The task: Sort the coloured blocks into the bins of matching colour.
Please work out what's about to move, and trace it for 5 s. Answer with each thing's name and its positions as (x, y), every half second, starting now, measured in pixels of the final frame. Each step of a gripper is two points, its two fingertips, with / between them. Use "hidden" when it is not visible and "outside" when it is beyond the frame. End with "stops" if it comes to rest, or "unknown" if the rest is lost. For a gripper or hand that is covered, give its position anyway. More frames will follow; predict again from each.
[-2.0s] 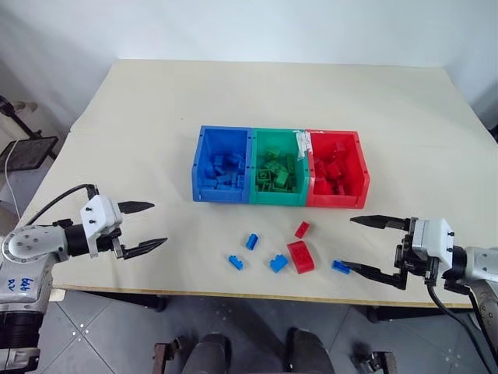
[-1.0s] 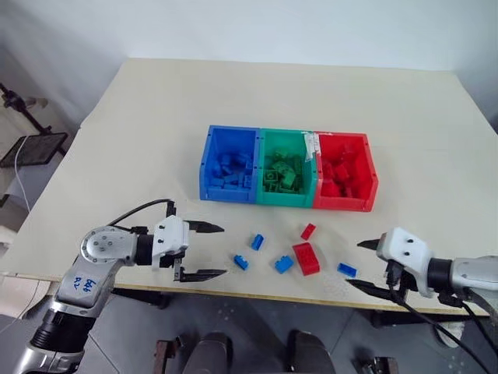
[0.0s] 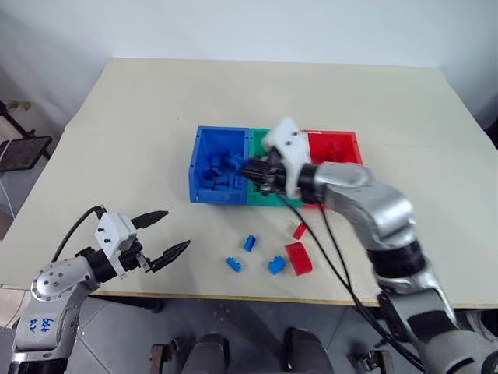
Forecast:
small blue brick: (237, 164) (218, 162) (222, 163) (229, 161) stops
large red curved block: (299, 259) (293, 257) (294, 257) (299, 257) (300, 256) (303, 247) (321, 206) (338, 167) (334, 177) stops
left gripper: (169, 212)/(191, 241) (180, 209)/(201, 239) (206, 211)/(217, 247) (232, 224)/(234, 263) (223, 227)/(226, 266) (222, 219)/(228, 258) (218, 196)/(231, 233) (202, 183)/(221, 216) (195, 195)/(211, 229) (202, 208)/(212, 246) (208, 212)/(218, 251)
right gripper: (243, 163)/(239, 171) (238, 151)/(223, 172) (302, 180)/(283, 214) (366, 234)/(346, 266) (318, 247)/(303, 272) (310, 244)/(298, 260) (332, 209)/(319, 220) (359, 175)/(341, 191) (363, 203)/(345, 233) (330, 221)/(319, 254) (299, 214)/(288, 238)

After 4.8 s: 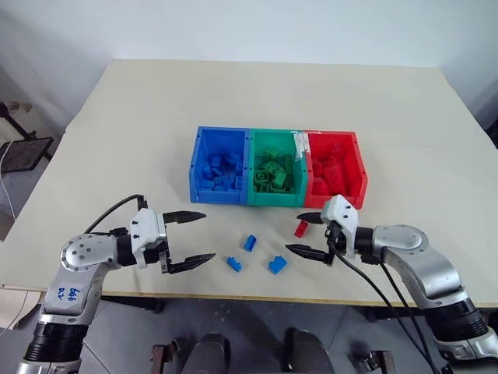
small red brick: (301, 228) (299, 217) (319, 173) (326, 159) (328, 162) (326, 161) hidden hidden hidden hidden (327, 161)
wide blue brick: (277, 265) (276, 264) (277, 265) (276, 264) (276, 264) (265, 247) (242, 203) (219, 159) (215, 155) (213, 159) (212, 163)
left gripper: (206, 215)/(216, 254) (210, 208)/(221, 247) (215, 197)/(228, 234) (195, 196)/(209, 230) (192, 207)/(202, 244) (200, 215)/(209, 253) (187, 209)/(202, 244) (174, 204)/(195, 235) (181, 208)/(199, 238) (192, 214)/(206, 245) (210, 220)/(223, 251)
right gripper: (296, 217)/(285, 246) (302, 210)/(293, 226) (331, 157)/(313, 178) (337, 183)/(327, 217) (333, 222)/(331, 266) (295, 220)/(297, 259) (257, 186)/(255, 213) (219, 152)/(213, 166) (252, 166)/(247, 189) (296, 195)/(291, 229) (329, 218)/(325, 261)

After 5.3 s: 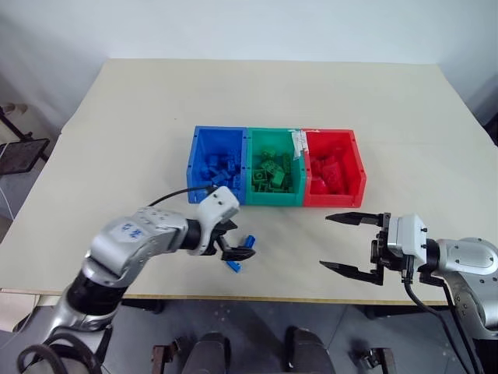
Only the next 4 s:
narrow blue brick: (249, 243) (246, 239) (237, 180) (225, 166) (220, 171) (222, 171) stops
blue three-stud brick: (233, 265) (233, 264) (235, 263) (233, 264) (230, 265) (232, 265) (233, 264) (233, 243) (231, 212)
left gripper: (237, 227)/(255, 252) (242, 231)/(251, 245) (233, 181)/(239, 188) (191, 171)/(203, 187) (149, 182)/(168, 210) (175, 210)/(183, 245) (234, 248)/(227, 280) (235, 237)/(232, 252) (230, 207)/(230, 217)
right gripper: (325, 218)/(319, 262) (322, 218)/(315, 263) (345, 196)/(324, 235) (334, 195)/(317, 235) (313, 201)/(303, 244) (315, 215)/(311, 258) (336, 229)/(331, 272) (338, 221)/(328, 263) (335, 209)/(321, 249)

